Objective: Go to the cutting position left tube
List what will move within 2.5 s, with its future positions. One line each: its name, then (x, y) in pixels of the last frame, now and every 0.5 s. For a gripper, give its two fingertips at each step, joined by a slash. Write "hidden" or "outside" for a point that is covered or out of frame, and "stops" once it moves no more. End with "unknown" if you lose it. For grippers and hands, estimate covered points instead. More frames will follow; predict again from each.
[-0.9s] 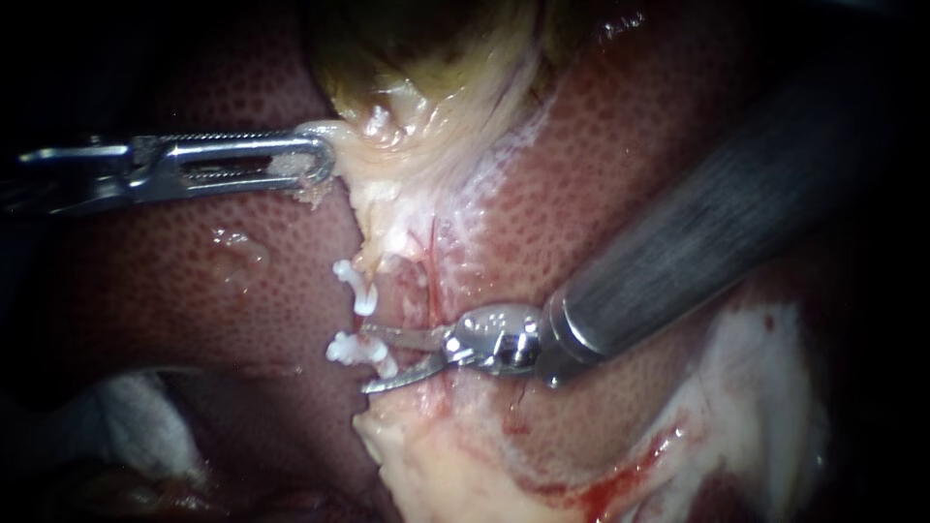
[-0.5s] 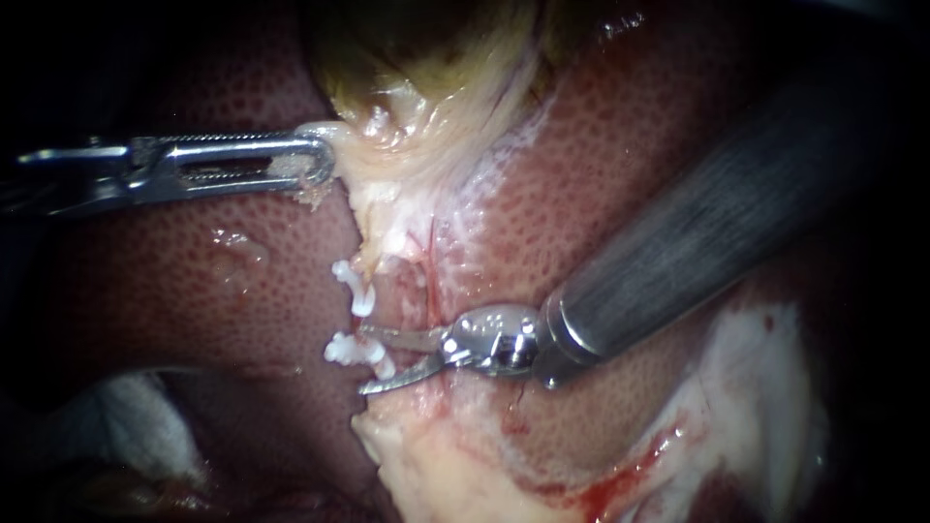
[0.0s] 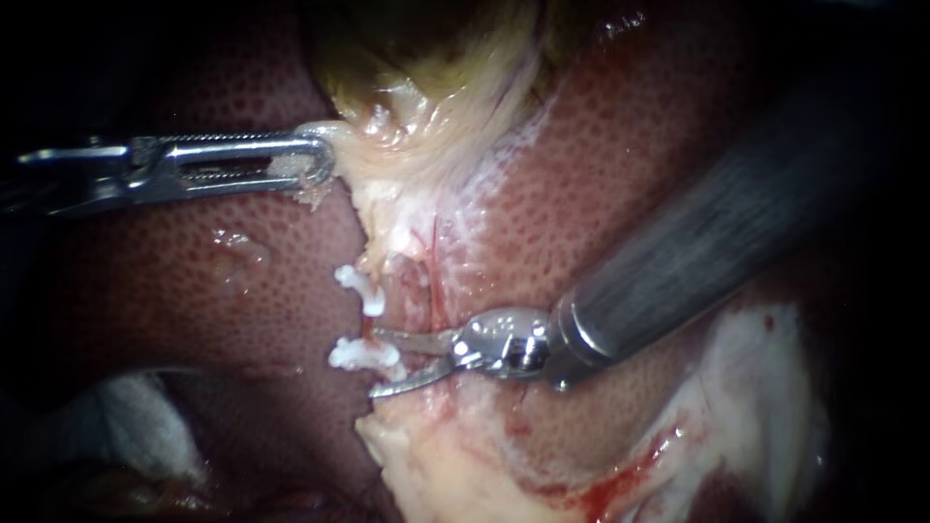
thin tube with white clips: (371, 327) (400, 325) stops
right gripper: (373, 331)/(371, 395) (408, 307)/(407, 368) (377, 312)/(372, 372) (355, 308)/(351, 369) (340, 302)/(335, 361) (331, 298)/(325, 356)

